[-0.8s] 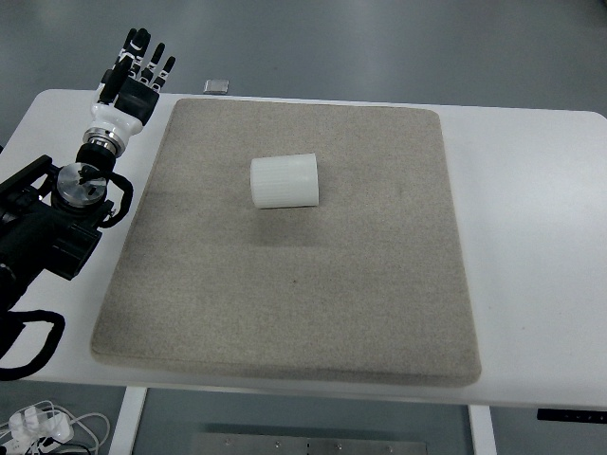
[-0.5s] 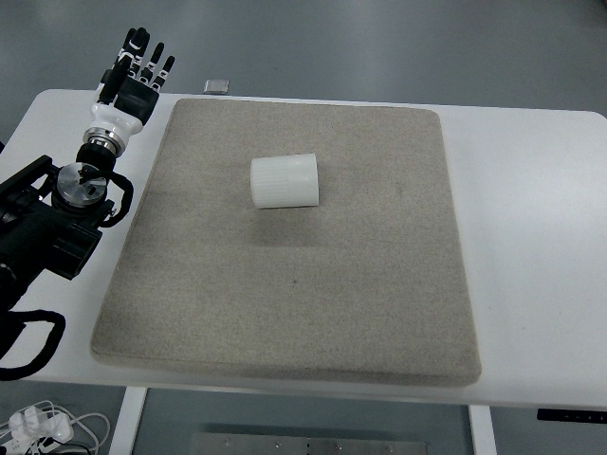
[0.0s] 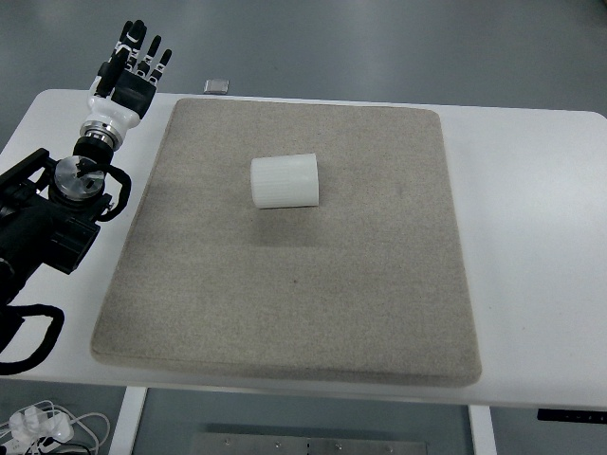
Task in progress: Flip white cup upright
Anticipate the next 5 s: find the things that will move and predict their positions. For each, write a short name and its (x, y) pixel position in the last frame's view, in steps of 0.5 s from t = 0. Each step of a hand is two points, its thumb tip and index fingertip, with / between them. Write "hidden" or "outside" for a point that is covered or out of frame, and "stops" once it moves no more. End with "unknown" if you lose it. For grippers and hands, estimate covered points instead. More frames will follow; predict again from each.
white cup: (285, 181) (285, 181) (285, 181) (285, 181) (285, 181) (285, 181) (285, 181) (287, 169) (285, 121) (265, 63) (269, 78)
black and white robot hand: (141, 25)/(129, 22) (213, 13)/(184, 4) (264, 71)/(258, 19) (271, 155)/(305, 89) (269, 189)/(311, 132) (284, 202)/(324, 148) (293, 206)/(328, 164) (296, 189)/(324, 158) (289, 131)/(308, 97) (261, 63)/(267, 23) (263, 80)/(264, 39)

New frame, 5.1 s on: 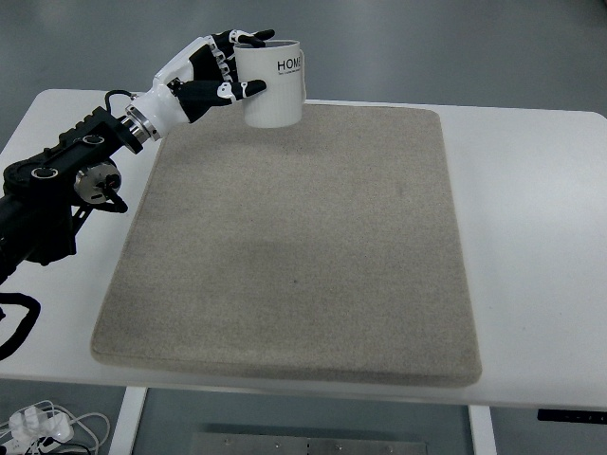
white cup: (271, 83) (292, 128) (296, 137) (296, 150) (296, 162) (295, 167) (287, 174) stops
black and white robot hand: (265, 85)/(265, 45) (291, 133)/(294, 95) (298, 145)/(300, 108) (300, 158)/(302, 114) (302, 170)/(305, 119) (314, 166)/(313, 98) (302, 110)/(297, 34) (251, 36)/(224, 5) (217, 18)/(186, 0) (197, 30)/(170, 2) (188, 35)/(166, 14)

